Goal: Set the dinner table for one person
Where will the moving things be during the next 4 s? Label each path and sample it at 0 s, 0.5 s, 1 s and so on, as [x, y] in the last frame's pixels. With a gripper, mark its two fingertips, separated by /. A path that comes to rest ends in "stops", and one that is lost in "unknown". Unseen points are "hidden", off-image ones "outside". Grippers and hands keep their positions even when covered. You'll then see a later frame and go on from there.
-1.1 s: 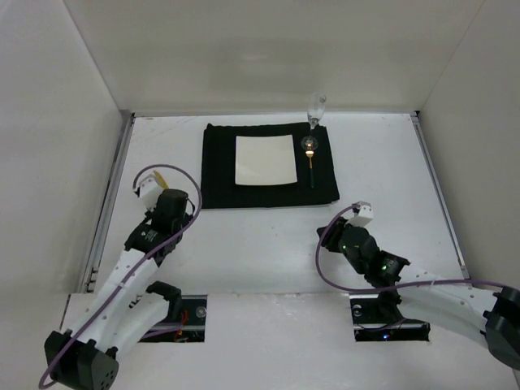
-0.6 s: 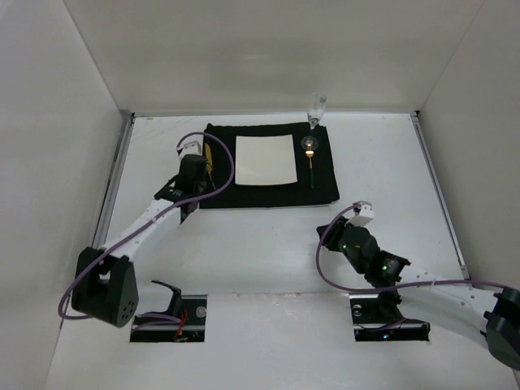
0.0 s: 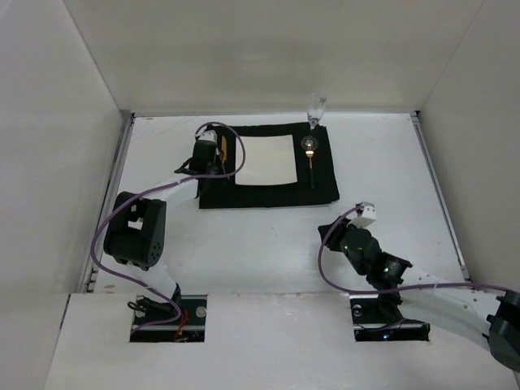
robot's left gripper: [221, 175]/[225, 174] [218, 178]/[222, 178] [217, 179]/[220, 179] [211, 180]/[221, 178] [202, 168]/[229, 162] [177, 208]/[203, 193] [169, 242]/[189, 220] [178, 243]/[198, 223] [179, 243]/[198, 223]
robot's right gripper: [319, 227]/[325, 228] [320, 226]/[326, 227] [320, 226]/[326, 227] [320, 226]/[326, 227] [320, 226]/[326, 227] [316, 225]/[330, 228] [313, 226]/[334, 230] [312, 229]/[334, 233] [315, 224]/[335, 229]

